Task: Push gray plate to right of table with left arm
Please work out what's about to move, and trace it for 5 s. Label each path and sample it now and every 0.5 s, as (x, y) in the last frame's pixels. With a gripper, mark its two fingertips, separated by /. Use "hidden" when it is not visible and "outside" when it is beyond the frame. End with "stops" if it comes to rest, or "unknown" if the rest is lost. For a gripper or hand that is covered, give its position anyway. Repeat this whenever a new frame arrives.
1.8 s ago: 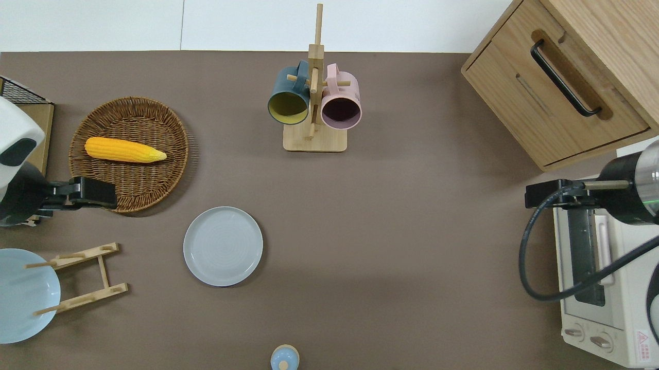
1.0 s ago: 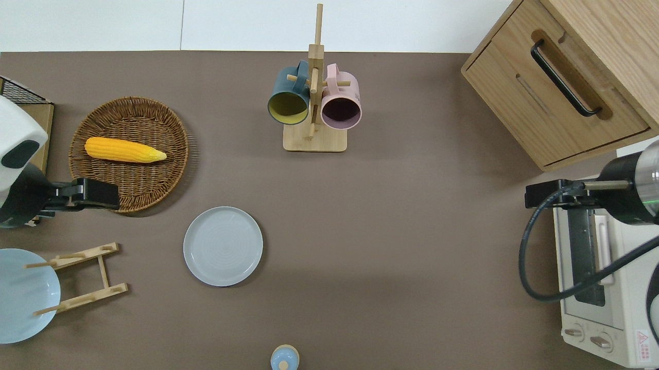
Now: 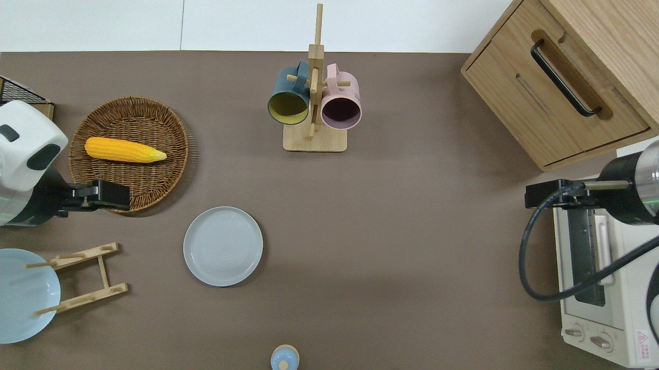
gray plate: (222, 246) (222, 246) (222, 246) (222, 246) (222, 246) (222, 246) (222, 246) (223, 246) (223, 246) (228, 246) (240, 247)
robot's left gripper: (138, 210)/(84, 217) (163, 224)/(117, 230) (179, 239)/(137, 246) (195, 255)/(159, 262) (200, 258)/(166, 264) (198, 258)/(180, 261) (196, 256)/(186, 258) (191, 256)/(190, 256) (191, 256)/(190, 256) (199, 256)/(198, 256) (221, 259)/(220, 260)

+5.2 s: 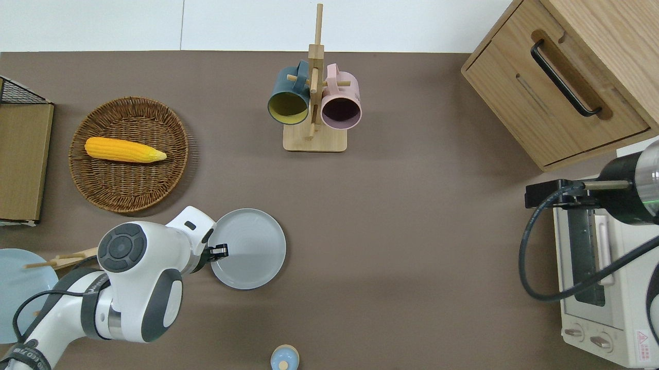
gray plate: (247, 249) (280, 252) (331, 255) (361, 258) (382, 258) (398, 257) stops
robot's left gripper: (230, 259)/(228, 260) (261, 258)/(259, 258) (297, 256)/(295, 256) (327, 258)/(326, 258) (351, 258)/(350, 258) (364, 257)/(362, 257) (372, 256)/(364, 256) (387, 259)/(356, 261) (387, 262)/(351, 265) (359, 252)/(320, 256) (308, 246)/(267, 250)

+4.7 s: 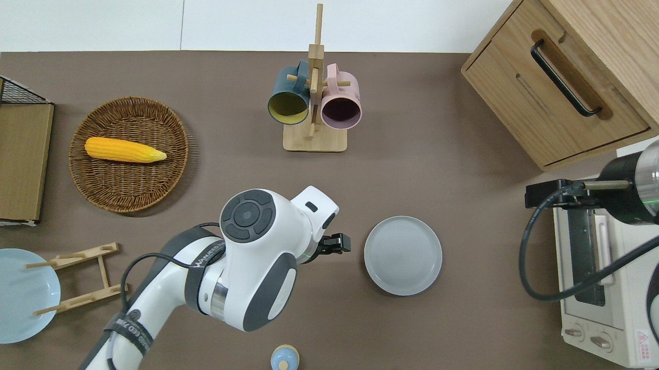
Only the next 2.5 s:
robot's left gripper: (339, 250)/(300, 254) (297, 240)/(254, 245) (251, 222)/(206, 229) (186, 194)/(137, 205) (139, 174)/(88, 190) (123, 177)/(68, 190)

